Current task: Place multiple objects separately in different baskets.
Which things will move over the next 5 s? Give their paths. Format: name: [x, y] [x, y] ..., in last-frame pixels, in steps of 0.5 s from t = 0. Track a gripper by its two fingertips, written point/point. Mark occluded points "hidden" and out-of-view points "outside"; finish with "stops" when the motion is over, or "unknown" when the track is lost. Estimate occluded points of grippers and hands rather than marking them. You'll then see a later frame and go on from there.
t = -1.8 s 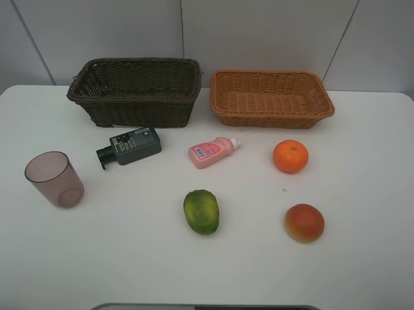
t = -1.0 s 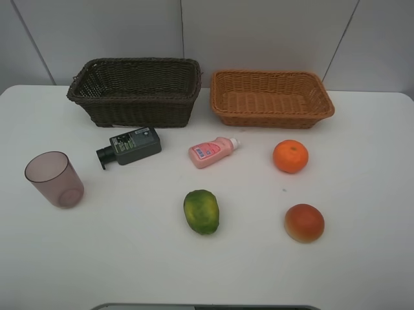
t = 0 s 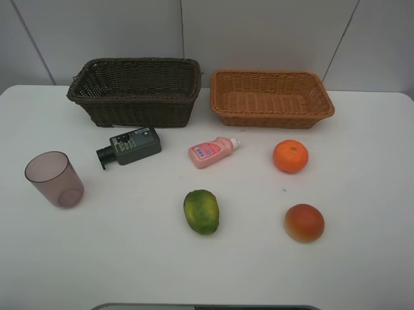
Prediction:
black robot gripper: outside outside outside outside outside [371, 162]/[412, 169] [327, 150]/[367, 153] [284, 138]/[324, 139] [272, 153]/[312, 154] [274, 162]/[313, 160] [277, 162]/[316, 159]

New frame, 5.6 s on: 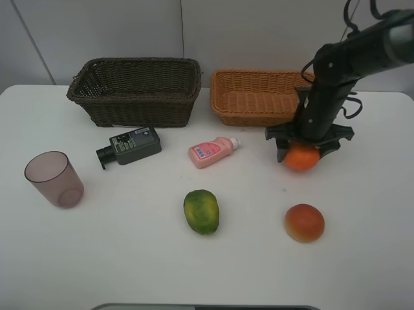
orange fruit: [301, 156] [299, 101] [282, 87] [277, 91] [275, 92] [274, 93] [272, 94] hidden hidden hidden hidden
black robot gripper: [280, 161]/[320, 158] [276, 108]/[319, 100] [262, 95]/[299, 86] [259, 97]/[292, 90] [261, 104]/[297, 96] [264, 111]/[305, 102] [266, 119]/[312, 108] [223, 160]/[280, 144] [179, 200]/[249, 180] [168, 207]/[230, 192] [164, 214]/[224, 199]

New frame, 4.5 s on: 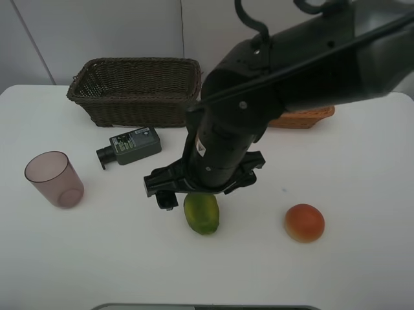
green mango: [201, 211] [201, 211] [201, 211] [201, 211] [201, 214] [205, 204] [211, 190] [236, 141] [289, 91] [308, 72] [298, 91]
black robot gripper: [168, 207]/[230, 192] [164, 215]/[224, 199] [168, 222]/[225, 206] [167, 223]/[223, 207] [177, 222]/[220, 209] [184, 211]/[224, 198] [190, 198]/[230, 184] [216, 147]/[254, 140] [272, 92]/[307, 92] [292, 72]/[322, 74] [285, 92]/[313, 93]

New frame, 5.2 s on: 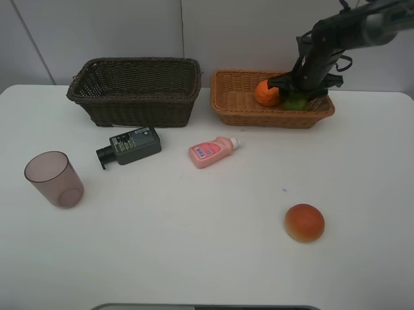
round reddish-brown bun: [304, 223] [304, 223] [304, 223] [304, 223] [304, 223] [304, 223] [304, 223] [304, 223] [304, 224] [303, 221] [298, 194]
black robot gripper: [283, 99]/[309, 100] [278, 97]/[312, 100] [283, 92]/[320, 96] [287, 132]/[330, 131] [293, 183]/[339, 174] [290, 207]/[335, 194] [288, 231]/[331, 214] [288, 239]/[328, 222] [291, 238]/[324, 223] [291, 234]/[322, 219] [282, 204]/[317, 191]

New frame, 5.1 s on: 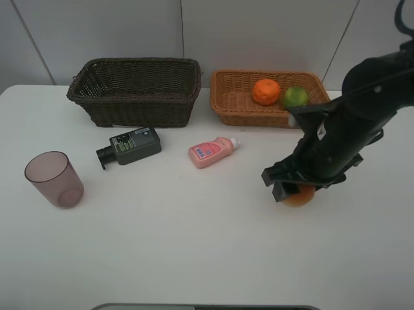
round reddish-brown bun: [297, 189] [279, 147] [263, 116] [247, 84] [248, 82] [235, 89] [231, 85] [230, 85] [230, 85] hidden hidden
black robot gripper: [280, 200]/[316, 187] [262, 156]/[297, 148] [247, 122]/[279, 119] [233, 87]/[261, 90] [233, 85]/[261, 87] [230, 84]/[263, 86] [235, 80]/[272, 80] [214, 100]/[237, 86] [203, 127]/[215, 107] [208, 144]/[211, 123] [216, 156]/[210, 135]

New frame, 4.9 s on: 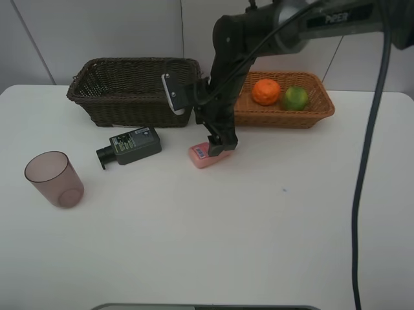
pink bottle with white cap: [213, 152] [213, 152] [213, 153] [213, 153] [213, 154] [212, 151] [210, 144] [205, 131] [193, 105] [174, 84] [161, 76]
black robot gripper: [215, 154]/[210, 134] [219, 162]/[210, 140] [218, 164]/[210, 144] [217, 167]/[210, 147] [217, 167]/[210, 148] [215, 165]/[210, 145] [211, 160]/[209, 139] [199, 148]/[205, 126] [182, 121]/[192, 99] [161, 100]/[173, 79] [148, 92]/[162, 70]

